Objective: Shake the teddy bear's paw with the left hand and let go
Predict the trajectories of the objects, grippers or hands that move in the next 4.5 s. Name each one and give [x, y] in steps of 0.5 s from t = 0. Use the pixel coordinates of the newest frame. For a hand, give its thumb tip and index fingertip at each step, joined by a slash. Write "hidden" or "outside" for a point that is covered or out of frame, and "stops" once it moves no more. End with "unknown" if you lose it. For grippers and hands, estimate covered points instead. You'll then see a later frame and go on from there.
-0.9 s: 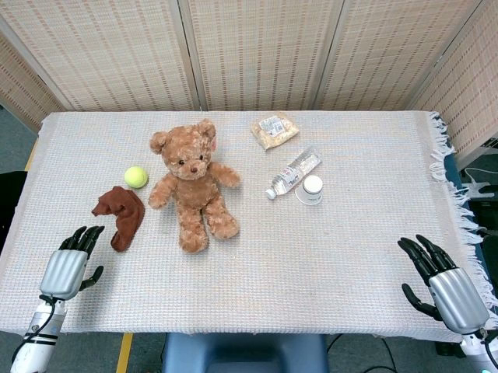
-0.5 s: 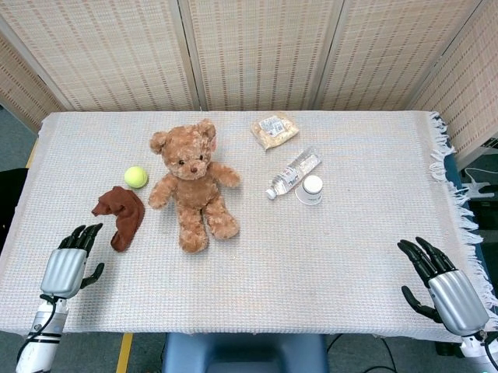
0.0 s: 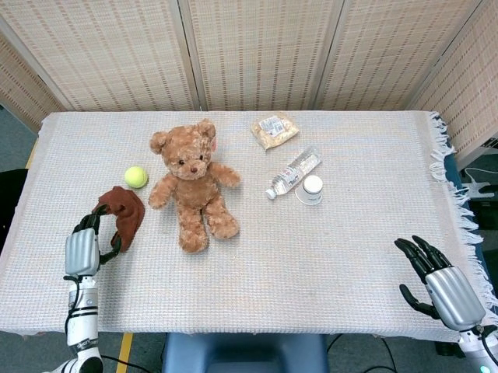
left robot hand: [119, 239]/[106, 205] [143, 225]/[125, 193] [159, 215]/[145, 194] [166, 213]/[153, 194] [170, 212]/[156, 194] [162, 209]/[153, 198] [161, 211]/[152, 204] [163, 207]/[154, 201] [162, 206]/[151, 192] [155, 207]/[137, 169]

